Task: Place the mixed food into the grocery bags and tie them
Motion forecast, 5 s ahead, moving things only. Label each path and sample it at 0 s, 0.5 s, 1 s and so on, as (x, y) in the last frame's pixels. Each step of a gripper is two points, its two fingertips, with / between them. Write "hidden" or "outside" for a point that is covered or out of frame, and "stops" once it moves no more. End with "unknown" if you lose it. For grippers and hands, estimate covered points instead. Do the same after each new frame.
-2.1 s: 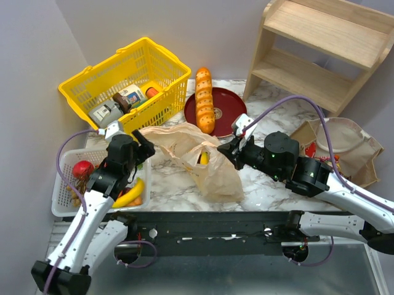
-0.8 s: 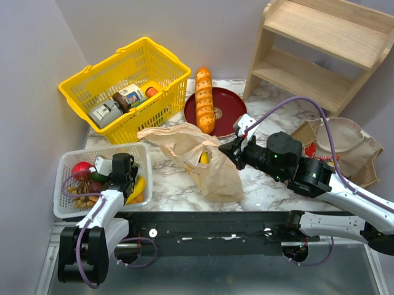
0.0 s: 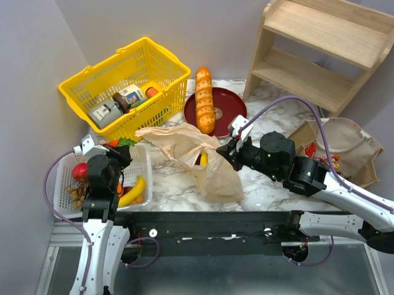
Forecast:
beige plastic grocery bag: (199, 162) (200, 161) (200, 161) (201, 161) (202, 161) (209, 159) (222, 154) (226, 149) (226, 149) (226, 150) (228, 152)
toy carrot with green leaves: (119, 144) (149, 138) (166, 141) (183, 146) hidden hidden hidden hidden hidden hidden (217, 165)
robot's left gripper: (127, 145)/(127, 145) (159, 144)/(159, 144) (169, 148)/(169, 148) (188, 155)/(188, 155) (190, 149)/(190, 149) (175, 122)/(190, 127) (163, 125)/(181, 134) (177, 139)/(191, 150) (179, 146)/(189, 153) (193, 125)/(193, 125) (198, 109)/(198, 109)
robot's right gripper: (217, 149)/(217, 149) (219, 145)/(219, 145) (221, 144)/(221, 144) (224, 145)/(224, 145) (225, 146)/(225, 146) (240, 133)/(240, 133) (256, 110)/(256, 110) (253, 100)/(253, 100) (250, 99)/(250, 99) (249, 101)/(271, 89) (206, 116)/(219, 97)

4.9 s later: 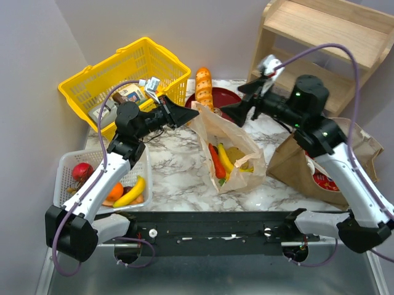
beige plastic grocery bag: (228, 152) (228, 152) (230, 154) (236, 160) (225, 161) (229, 162) (228, 161) (227, 162) (226, 163) (222, 162) (221, 164)
toy carrot with green leaves: (217, 165) (215, 165) (219, 168) (228, 176) hidden hidden hidden hidden hidden (225, 184) (218, 184)
robot's left gripper: (198, 111)/(198, 111) (198, 108)/(198, 108) (197, 107)/(199, 107) (174, 102)/(186, 113) (199, 124)/(205, 139) (209, 136)/(210, 138) (209, 139)/(209, 139) (209, 143)/(209, 143) (210, 144)/(210, 144) (208, 144)/(208, 144) (202, 153)/(203, 154)
robot's right gripper: (220, 108)/(235, 89) (193, 126)/(204, 106) (194, 118)/(194, 118) (197, 128)/(197, 128) (193, 133)/(193, 133) (194, 130)/(194, 130) (201, 126)/(205, 115) (198, 113)/(202, 101) (197, 112)/(198, 109) (198, 103)/(198, 103) (201, 108)/(201, 108)

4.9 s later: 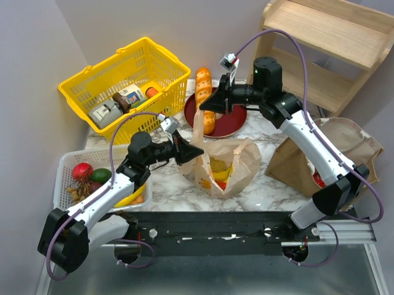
beige plastic grocery bag: (221, 163) (219, 164) (214, 165) (214, 164) (219, 163) (214, 154) (210, 155) (206, 156) (206, 157) (204, 157) (203, 156)
robot's left gripper: (204, 150)/(204, 151) (196, 149)/(204, 158) (196, 119)/(208, 134) (209, 130)/(214, 137) (211, 143)/(211, 143) (207, 127)/(207, 127) (202, 129)/(202, 129) (202, 130)/(202, 130) (202, 131)/(202, 131) (199, 131)/(199, 131) (195, 129)/(195, 129)
robot's right gripper: (200, 106)/(200, 106) (201, 108)/(201, 108) (202, 110)/(202, 110) (203, 110)/(203, 110) (203, 108)/(203, 108) (223, 123)/(233, 105) (229, 136)/(241, 120) (217, 144)/(227, 128) (210, 149)/(222, 133) (220, 132)/(220, 132) (211, 129)/(225, 112)

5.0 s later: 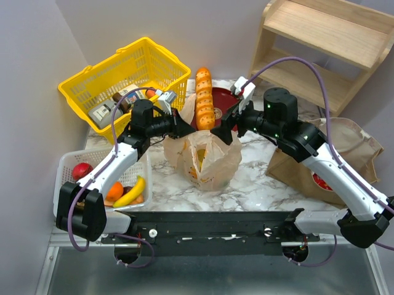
beige plastic grocery bag: (203, 156) (203, 156) (205, 155) (212, 146) (213, 146) (214, 156) (216, 162) (216, 162) (215, 162) (212, 164) (211, 165)
robot's left gripper: (195, 129)/(195, 129) (195, 130)/(195, 130) (195, 130)/(195, 130) (193, 131)/(193, 131) (198, 136)/(198, 136) (209, 159)/(209, 159) (215, 164)/(215, 164) (226, 160)/(226, 160) (224, 155)/(224, 155) (222, 152)/(222, 152) (217, 153)/(222, 157)
robot's right gripper: (211, 129)/(225, 112) (199, 145)/(208, 124) (210, 138)/(210, 138) (251, 101)/(251, 101) (251, 103)/(251, 103) (251, 117)/(251, 117) (248, 123)/(248, 123) (235, 127)/(235, 127) (233, 131)/(233, 131) (221, 137)/(221, 137) (216, 136)/(216, 136)

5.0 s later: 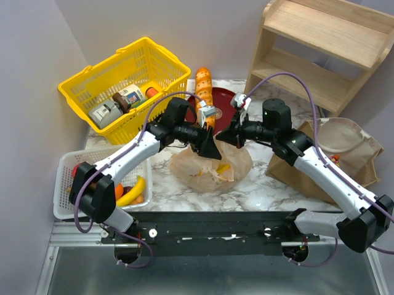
robot's left gripper: (217, 153)/(222, 157) (221, 151)/(225, 155) (226, 151)/(226, 151) (224, 153)/(224, 153) (221, 155)/(221, 155) (221, 155)/(221, 155) (221, 154)/(221, 154) (222, 155)/(222, 155) (217, 152)/(222, 159) (215, 145)/(223, 156) (223, 139)/(229, 145)
robot's right gripper: (216, 136)/(216, 136) (213, 135)/(213, 135) (213, 133)/(214, 132) (223, 118)/(233, 111) (222, 130)/(227, 129) (220, 131)/(224, 130) (221, 131)/(224, 130) (220, 134)/(222, 133) stops

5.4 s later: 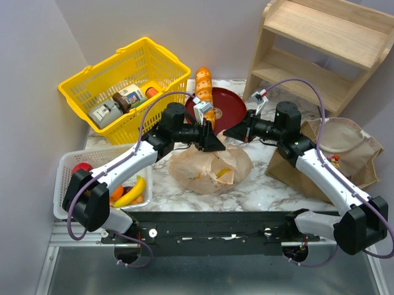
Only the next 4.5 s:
robot's left gripper: (223, 146)/(225, 147) (219, 148)/(219, 149) (217, 147)/(217, 147) (215, 149)/(215, 149) (212, 152)/(214, 152) (208, 150)/(210, 152) (207, 148)/(208, 149) stops
robot's right gripper: (224, 132)/(224, 132) (226, 132)/(226, 132) (228, 134)/(228, 134) (214, 156)/(214, 156) (214, 159)/(214, 159) (215, 159)/(215, 159) (215, 158)/(215, 158) (216, 160)/(216, 160) (216, 164)/(216, 164) (217, 166)/(217, 166)

